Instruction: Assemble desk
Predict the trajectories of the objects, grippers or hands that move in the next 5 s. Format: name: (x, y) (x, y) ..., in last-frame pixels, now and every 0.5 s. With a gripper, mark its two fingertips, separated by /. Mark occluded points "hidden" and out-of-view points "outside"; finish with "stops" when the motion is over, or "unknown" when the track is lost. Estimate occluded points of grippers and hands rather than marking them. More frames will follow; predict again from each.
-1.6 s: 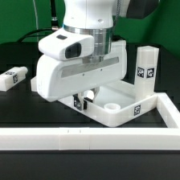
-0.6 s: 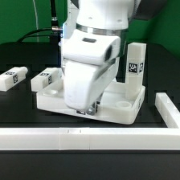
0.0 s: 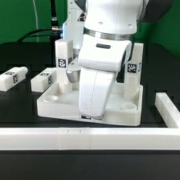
white desk top: (92, 103) (94, 105) (97, 107) (106, 110) (112, 112) stops
white desk leg: (64, 66) (62, 68) (60, 71) (65, 74) (70, 76) stops
white desk leg: (133, 71) (133, 72) (132, 72) (140, 74) (146, 76) stops
gripper: (98, 116)/(99, 115) (114, 121)/(114, 119) (110, 121)/(110, 119) (122, 125)/(121, 123) (127, 127)/(126, 125) (120, 108)/(116, 90) (82, 57)/(86, 47) (78, 59)/(91, 50) (52, 41)/(82, 37) (38, 33)/(69, 31) (22, 29)/(54, 26)

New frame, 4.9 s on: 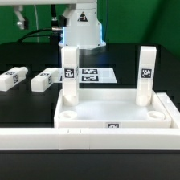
gripper: (29, 29)/(61, 27) (9, 36)/(39, 32) (8, 37)/(38, 35) (20, 40)/(46, 43) (22, 49)/(48, 50) (25, 50)/(51, 50) (29, 54)/(54, 52) (27, 62)/(51, 61) (26, 64)/(50, 64) (22, 68)/(46, 67) (20, 68)/(45, 69)

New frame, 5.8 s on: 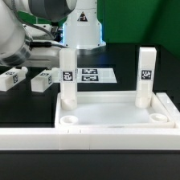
white desk leg: (146, 77) (148, 78) stops
white desk leg: (46, 79) (46, 79) (46, 79) (46, 79) (45, 77) (44, 73) (41, 67) (37, 62) (36, 59) (36, 56) (36, 54)
gripper: (22, 67)/(46, 68) (23, 65)/(48, 65) (27, 73)/(51, 73) (27, 77)/(51, 77) (34, 79)/(48, 80) (35, 77)/(46, 77) (35, 59)/(46, 58) (32, 63)/(44, 62) (30, 55)/(43, 54) (29, 56)/(42, 55) (30, 52)/(43, 51)

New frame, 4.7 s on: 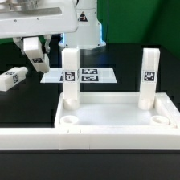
white desk leg: (36, 55) (37, 54) (36, 49) (45, 47) (63, 47) (76, 50) (107, 56) (118, 62) (145, 64) (158, 68) (164, 73)
gripper: (29, 54)/(42, 53) (30, 53)/(43, 52) (28, 46)/(43, 45) (32, 46)/(47, 46) (56, 45)/(73, 43) (60, 46)/(78, 45) (103, 56)/(121, 55) (107, 57)/(126, 56) (131, 58)/(150, 58) (151, 62)/(170, 61) (154, 65)/(172, 65)

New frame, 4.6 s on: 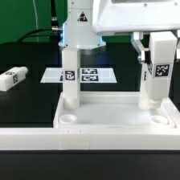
white desk leg: (160, 69) (165, 74) (170, 79) (171, 80) (166, 82) (166, 85) (167, 88) (168, 90) (168, 90) (168, 88) (167, 86)
gripper: (149, 62)/(168, 62) (160, 69)/(177, 69) (163, 71)/outside (163, 73)/(178, 72) (157, 75)/(174, 75) (157, 78)/(174, 77) (158, 81)/(175, 81) (158, 84)/(175, 84) (159, 83)/(176, 83) (160, 83)/(176, 82) (160, 80)/(177, 79)

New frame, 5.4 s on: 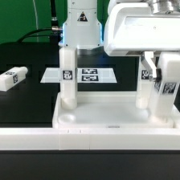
white desk leg: (167, 86) (170, 88) (170, 89) (170, 89) (170, 89) (170, 89) (167, 89) (165, 88) (165, 88) (163, 88) (163, 88)
gripper: (160, 80)/(177, 79) (150, 80)/outside (152, 76)/outside (156, 63)/outside (155, 70)/outside (152, 70)/outside (152, 72)/outside (161, 71)/(178, 71) (159, 70)/(178, 71) (155, 70)/(173, 73) (155, 69)/(168, 74)

